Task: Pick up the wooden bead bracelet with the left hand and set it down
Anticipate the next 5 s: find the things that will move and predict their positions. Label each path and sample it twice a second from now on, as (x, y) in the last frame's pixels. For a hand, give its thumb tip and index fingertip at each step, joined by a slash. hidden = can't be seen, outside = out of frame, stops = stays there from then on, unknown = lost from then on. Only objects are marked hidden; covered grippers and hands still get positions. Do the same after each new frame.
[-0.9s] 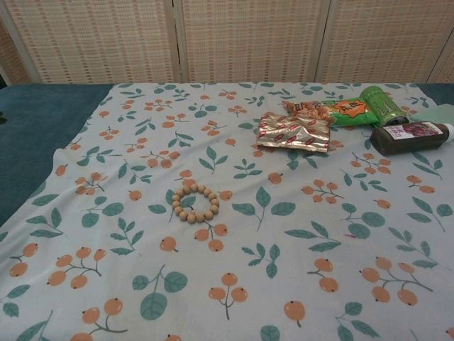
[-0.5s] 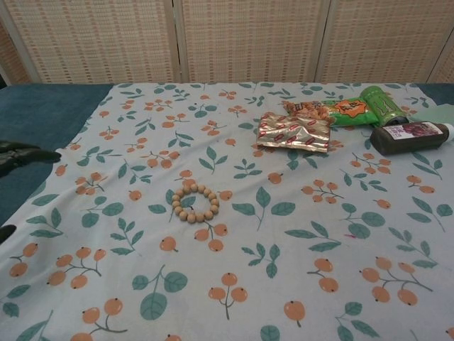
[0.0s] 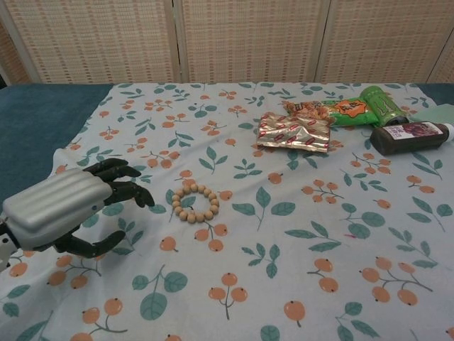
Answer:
wooden bead bracelet: (195, 203) (195, 203) (195, 203) (193, 201) (191, 203) (178, 200) (170, 163) (119, 139) (210, 104) (161, 42) (136, 29)
white fruit-patterned tablecloth: (252, 219) (252, 219) (252, 219) (252, 219) (252, 219) (252, 219) (252, 219) (252, 219) (268, 221) stops
silver and black robot hand: (123, 233)/(143, 206) (160, 220)/(181, 197) (176, 223)/(192, 210) (180, 217)/(187, 211) (178, 220)/(184, 214) (174, 211)/(177, 207) (174, 161)/(176, 151) (130, 138)/(125, 126) (196, 87)/(207, 87) (150, 20)/(168, 21) (131, 0)/(147, 0)

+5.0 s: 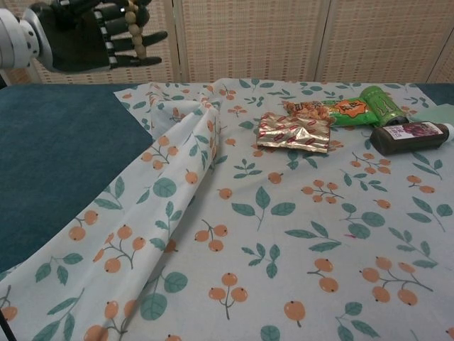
wooden bead bracelet: (136, 29) (139, 67) (141, 102) (142, 123) (150, 139) (153, 177) (150, 199) (135, 210) (184, 183) stops
silver and black robot hand: (131, 0)/(147, 0) (136, 33)/(150, 44) (142, 67)/(151, 81) (151, 96)/(153, 105) (159, 132)/(161, 133) (157, 201)/(156, 188) (149, 229)/(154, 203) (131, 249)/(137, 220) (160, 227)/(174, 180) (131, 205)/(150, 160) (12, 200)/(40, 124)

